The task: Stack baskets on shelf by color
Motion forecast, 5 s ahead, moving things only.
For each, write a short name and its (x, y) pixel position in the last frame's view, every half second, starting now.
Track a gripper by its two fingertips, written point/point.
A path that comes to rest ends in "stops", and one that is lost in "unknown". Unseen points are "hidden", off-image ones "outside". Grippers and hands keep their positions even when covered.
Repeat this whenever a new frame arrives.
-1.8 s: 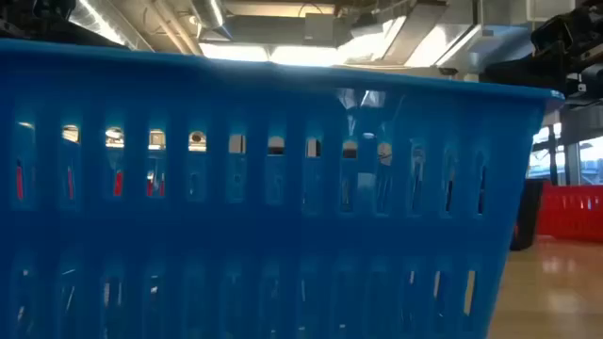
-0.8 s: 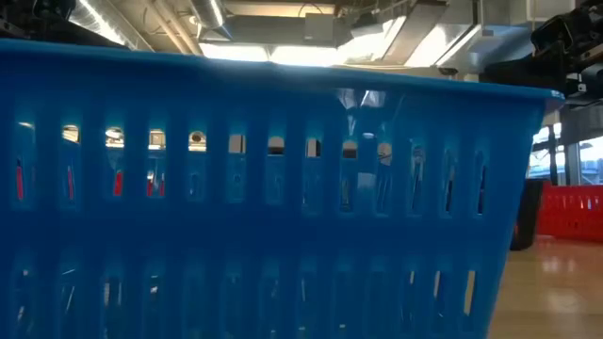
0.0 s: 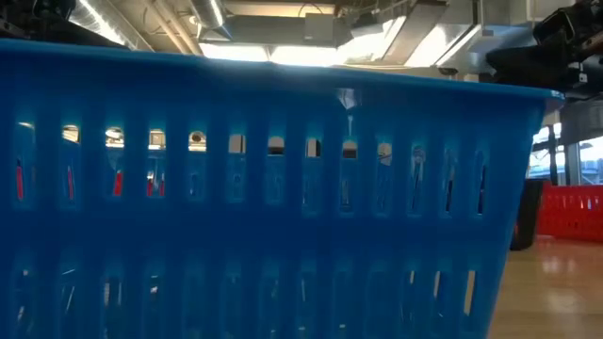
right gripper: (486, 57)/(488, 77) (487, 38)/(496, 75) (473, 57)/(498, 79) (481, 81)/(513, 90) (493, 119)/(527, 122) (505, 159)/(532, 161) (523, 196)/(535, 196) (497, 170)/(507, 170) (472, 144)/(479, 144) (460, 145)/(467, 145) (456, 165)/(464, 165)

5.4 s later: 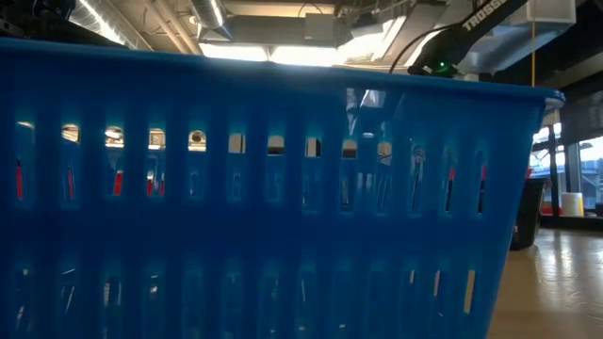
left gripper: (130, 51)/(124, 55) (130, 51)/(124, 55) (130, 51)/(124, 55) (143, 12)/(138, 17) (166, 20)/(156, 30) (190, 31)/(174, 46) (196, 82)/(172, 91) (215, 137)/(189, 144) (226, 161)/(205, 167) (231, 174)/(217, 178) (237, 187)/(229, 189)
right gripper: (454, 179)/(462, 179) (440, 148)/(467, 148) (414, 50)/(462, 52) (425, 5)/(455, 13) outside outside outside outside outside outside outside

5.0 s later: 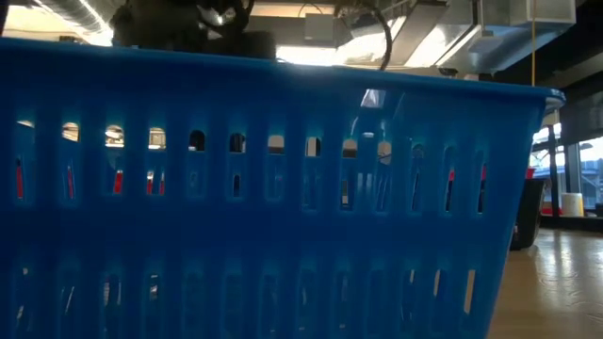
blue plastic basket: hidden (282, 86) (300, 45) (302, 49) (304, 48) (306, 48) (309, 49) (311, 50) hidden hidden (415, 154)
left gripper: (237, 188)/(230, 190) (267, 80)/(261, 81) (284, 43)/(278, 44) (284, 45)/(279, 45) (286, 43)/(281, 44) (287, 42)/(283, 43) (291, 42)/(286, 43) (294, 41)/(288, 42) outside outside outside
right gripper: outside outside outside outside outside (347, 30)/(364, 40) (349, 41)/(360, 48) (364, 60)/(371, 65) (397, 94)/(404, 96) (427, 126)/(433, 126) (443, 154)/(449, 154)

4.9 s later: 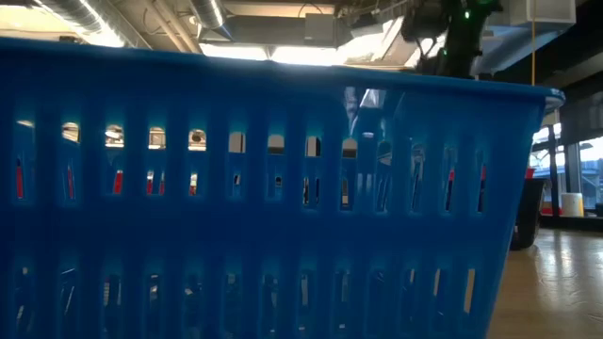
left gripper: outside (295, 3)/(286, 3) (295, 7)/(287, 7) (282, 12)/(274, 12) (231, 28)/(223, 28) (222, 25)/(210, 29) stops
right gripper: (441, 149)/(447, 149) (452, 173)/(458, 173) (446, 172)/(464, 172) (434, 140)/(467, 138) (426, 65)/(481, 58) (470, 66)/(505, 69) (448, 122)/(485, 122) (432, 158)/(464, 158) (432, 187)/(445, 187) (419, 163)/(427, 163) (389, 124)/(396, 124)

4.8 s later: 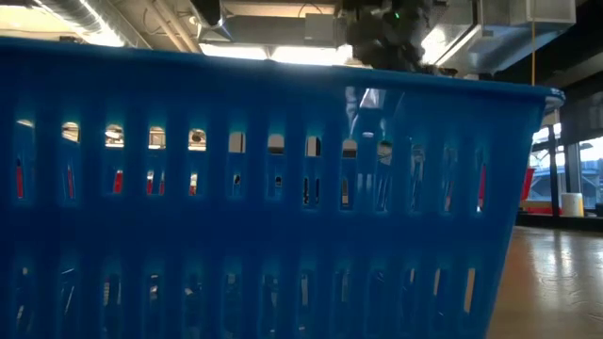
black plastic basket: hidden hidden (363, 127) (356, 145) (349, 168) (347, 179) stops
left gripper: (220, 23)/(210, 26) (220, 22)/(210, 25) (219, 21)/(210, 25) (218, 18)/(209, 21) (218, 17)/(209, 20) (215, 19)/(206, 22) (202, 24)/(193, 27) (164, 28)/(155, 30) (165, 30)/(154, 32) (214, 68)/(195, 68) (234, 100)/(211, 100)
right gripper: (396, 132)/(403, 132) (380, 111)/(386, 111) (375, 120)/(381, 120) (368, 142)/(375, 142) (366, 162)/(373, 162) (362, 157)/(378, 157) (362, 133)/(389, 133) (375, 85)/(407, 83) (399, 26)/(435, 15) outside outside

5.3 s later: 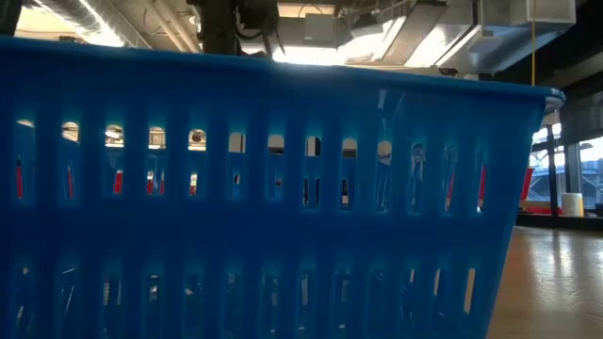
blue plastic basket: hidden hidden hidden hidden hidden hidden hidden hidden hidden (261, 65) (286, 66)
left gripper: (241, 118)/(217, 118) (248, 140)/(225, 140) (250, 155)/(229, 155) (250, 166)/(231, 166) (249, 177)/(233, 177) (247, 176)/(234, 176) (244, 168)/(234, 168) (240, 153)/(233, 153) (233, 105)/(226, 105) (241, 68)/(235, 69) (254, 73)/(248, 74)

